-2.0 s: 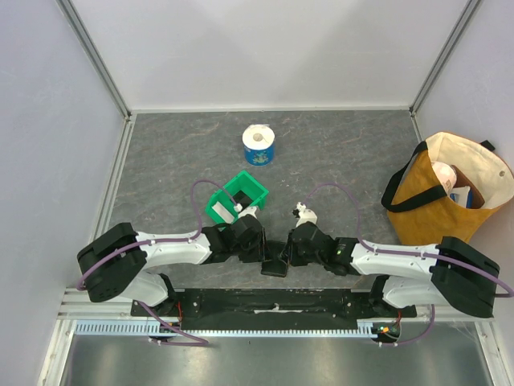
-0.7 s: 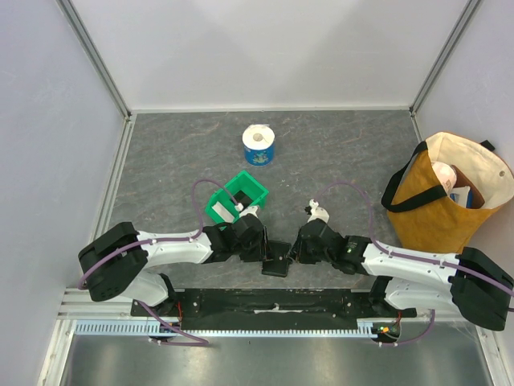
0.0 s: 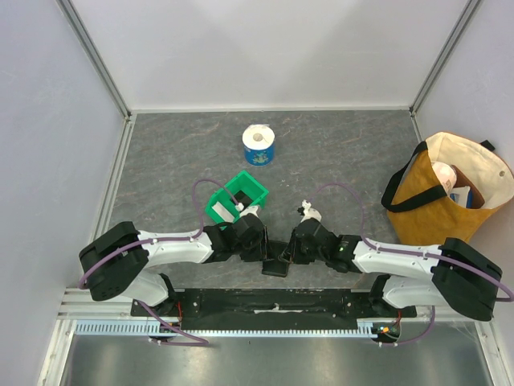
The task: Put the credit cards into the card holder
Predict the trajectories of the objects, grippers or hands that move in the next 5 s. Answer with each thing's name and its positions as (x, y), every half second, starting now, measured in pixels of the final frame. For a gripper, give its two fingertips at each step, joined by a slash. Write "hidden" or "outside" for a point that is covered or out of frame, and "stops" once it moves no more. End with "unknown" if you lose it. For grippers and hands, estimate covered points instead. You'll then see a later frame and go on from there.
robot's right gripper: (283, 256)/(283, 256) (282, 255)/(282, 255) (281, 254)/(281, 254) (282, 257)/(285, 257) (287, 257)/(290, 257) (291, 261)/(292, 261) (286, 259)/(288, 260) (283, 260)/(284, 260) (281, 259)/(282, 259) stops

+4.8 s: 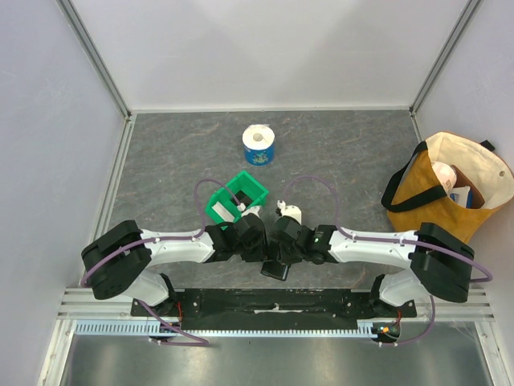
robot's right gripper: (280, 259)/(280, 259) (279, 259)/(279, 259) (278, 258)/(278, 258) (277, 265)/(277, 265) (278, 255)/(281, 255) (295, 256)/(299, 256) (293, 258)/(295, 259) (289, 261)/(291, 261) (285, 258)/(287, 259) (283, 259)/(285, 259) (282, 259)/(282, 259)

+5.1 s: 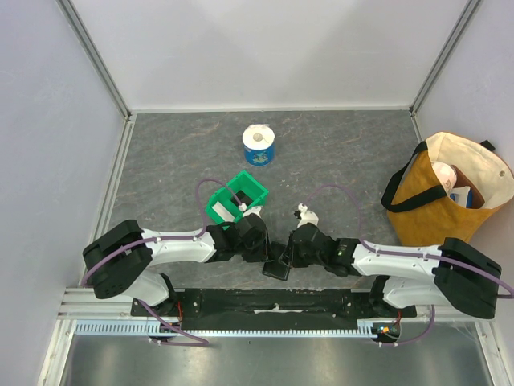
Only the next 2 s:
robot's left gripper: (268, 258)/(274, 258) (268, 258)/(274, 258) (268, 258)/(274, 258) (257, 246)/(278, 246) (236, 225)/(258, 225)
robot's right gripper: (281, 259)/(282, 259) (281, 260)/(281, 260) (281, 261)/(281, 261) (278, 256)/(296, 251) (296, 211)/(321, 212)

